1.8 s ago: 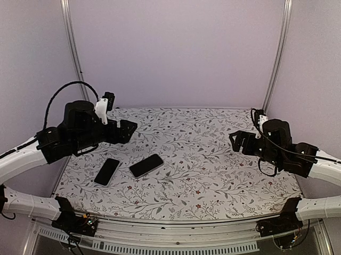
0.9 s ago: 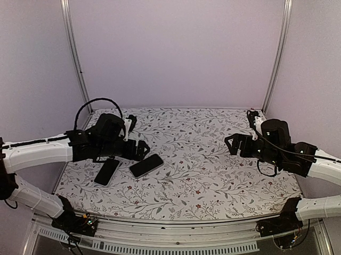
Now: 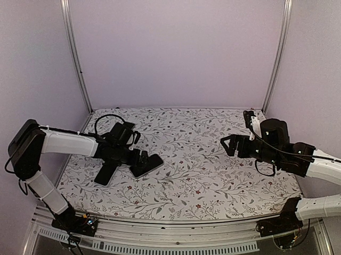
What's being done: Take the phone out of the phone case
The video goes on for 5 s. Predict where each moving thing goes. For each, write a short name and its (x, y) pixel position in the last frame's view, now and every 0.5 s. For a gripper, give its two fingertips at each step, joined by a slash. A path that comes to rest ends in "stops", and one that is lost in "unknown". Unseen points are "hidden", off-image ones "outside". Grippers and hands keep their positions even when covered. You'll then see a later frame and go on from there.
black smartphone: (146, 166) (146, 166) (149, 166) (153, 167) (157, 168) (159, 168) (162, 168) (167, 168) (171, 165) (168, 163) (165, 161)
clear phone case: (146, 166) (146, 166) (149, 166) (153, 167) (157, 168) (159, 168) (162, 168) (167, 168) (171, 165) (168, 163) (165, 161)
robot's left gripper: (131, 160)/(149, 162) (128, 162)/(145, 163) (132, 167)/(150, 169) (138, 171)/(156, 174) (143, 175)/(162, 179) (146, 175)/(165, 182) (147, 176)/(167, 183) (157, 175)/(178, 179) (159, 173)/(181, 173) (155, 172)/(175, 171) (155, 166)/(173, 167)
robot's right gripper: (222, 140)/(240, 141) (215, 144)/(234, 143) (214, 144)/(232, 143) (212, 145)/(231, 144) (211, 146)/(230, 145) (211, 146)/(230, 145) (212, 145)/(231, 144) (214, 145)/(232, 143) (216, 144)/(233, 142) stops

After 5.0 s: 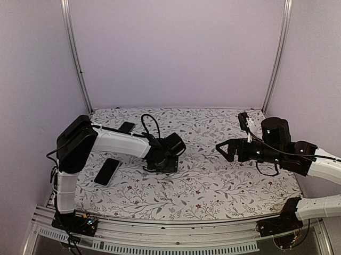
black smartphone: (165, 161) (164, 163) (174, 165) (179, 164) (183, 164) (184, 164) (186, 159) (185, 154) (184, 149) stops
clear phone case: (165, 161) (164, 163) (174, 165) (179, 164) (183, 164) (184, 164) (186, 159) (185, 154) (184, 149) stops
robot's left gripper: (156, 166)/(173, 167) (153, 167)/(170, 169) (163, 168)/(178, 174) (171, 168)/(186, 177) (174, 167)/(188, 177) (171, 165)/(189, 177) (167, 166)/(181, 171) (171, 165)/(175, 164) (174, 158)/(174, 158) (175, 159)/(175, 158) (175, 161)/(175, 161)
robot's right gripper: (217, 146)/(234, 144) (207, 149)/(223, 148) (194, 154)/(208, 157) (190, 152)/(201, 156) (190, 152)/(196, 154) (191, 150)/(192, 151) (194, 145)/(195, 146) (192, 140)/(193, 141) (194, 131)/(194, 132) (198, 125)/(199, 129) (205, 122)/(209, 126)

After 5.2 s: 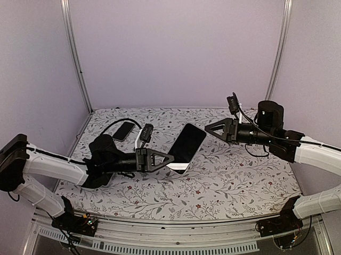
robot's left gripper: (174, 159)/(174, 158) (174, 157)/(174, 157) (172, 157)/(172, 157) (171, 158)/(171, 157) (170, 158)/(170, 158) (169, 159)/(169, 158) (169, 159)/(170, 159) (168, 159)/(168, 159) (168, 159)/(168, 159) (159, 156)/(157, 157) (162, 152)/(161, 152)
robot's right gripper: (206, 128)/(210, 131) (208, 131)/(212, 133) (208, 132)/(212, 134) (204, 134)/(209, 136) (204, 133)/(209, 135) (204, 134)/(208, 136) (203, 135)/(207, 137) (203, 135)/(206, 137) (203, 133)/(206, 136) (203, 141)/(209, 143) (214, 127)/(216, 124)

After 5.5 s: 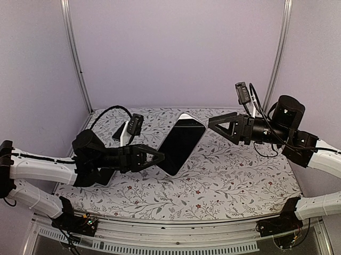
black smartphone: (180, 145) (180, 145) (180, 145) (182, 152) (184, 159) (186, 167) (187, 173) (188, 180) (193, 172) (178, 157) (175, 152)
clear phone case: (180, 145) (180, 145) (180, 145) (182, 152) (184, 159) (186, 167) (187, 173) (188, 180) (194, 172) (178, 157) (175, 152)
robot's left gripper: (165, 155)/(164, 156) (165, 155)/(164, 156) (166, 157)/(165, 157) (165, 160)/(164, 160) (167, 168)/(166, 168) (171, 177)/(170, 177) (171, 186)/(171, 187) (171, 187)/(171, 187) (172, 178)/(170, 180) (160, 166)/(158, 167) (159, 163)/(158, 163)
robot's right gripper: (209, 124)/(210, 121) (209, 125)/(209, 121) (206, 124)/(208, 121) (204, 126)/(206, 125) (203, 134)/(204, 131) (200, 141)/(201, 139) (198, 157)/(198, 156) (205, 157)/(203, 159) (205, 159)/(207, 163) (223, 135)/(223, 133) (215, 137)/(213, 132)

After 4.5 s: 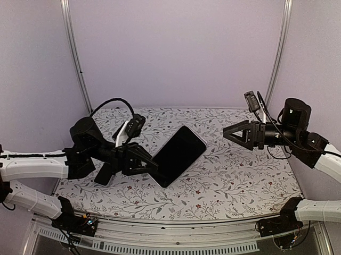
black smartphone: (176, 156) (175, 152) (175, 151) (175, 151) (175, 151) (174, 150) (173, 148) (173, 146) (173, 145) (173, 145) (172, 150)
clear phone case: (176, 156) (175, 152) (175, 151) (175, 151) (175, 151) (174, 150) (173, 148) (173, 146) (173, 145) (173, 145) (173, 150)
robot's left gripper: (160, 166)/(158, 167) (160, 162)/(158, 163) (160, 161)/(158, 162) (160, 160)/(159, 161) (160, 161)/(158, 161) (160, 161)/(159, 162) (159, 160)/(157, 161) (158, 161)/(157, 161) (164, 161)/(163, 162) (168, 165)/(167, 165) (165, 168)/(164, 169)
robot's right gripper: (224, 134)/(224, 131) (215, 137)/(212, 132) (206, 138)/(204, 133) (206, 136)/(205, 131) (208, 134)/(207, 129) (203, 137)/(203, 132) (201, 135)/(202, 132) (196, 135)/(197, 135) (188, 132)/(189, 133) (186, 135)/(189, 136) (180, 146)/(182, 146)

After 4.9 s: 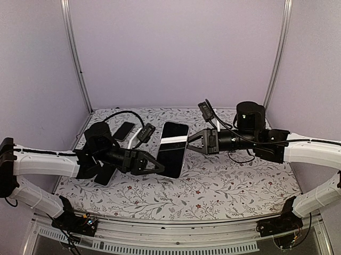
black smartphone: (172, 150) (173, 147) (174, 152) (181, 165) (185, 170) (182, 169) stops
clear phone case: (173, 150) (173, 147) (174, 152) (182, 165) (185, 170) stops
robot's left gripper: (165, 168)/(165, 169) (167, 165)/(166, 165) (167, 164)/(169, 164) (167, 153)/(172, 153) (166, 153)/(175, 152) (171, 163)/(183, 160) (171, 161)/(184, 157) (171, 160)/(185, 156) (170, 159)/(184, 154) (171, 158)/(183, 153) (173, 158)/(183, 155)
robot's right gripper: (180, 146)/(183, 146) (180, 144)/(181, 144) (182, 148)/(183, 149) (188, 160)/(190, 160) (192, 164)/(194, 165) (186, 164)/(189, 164) stops

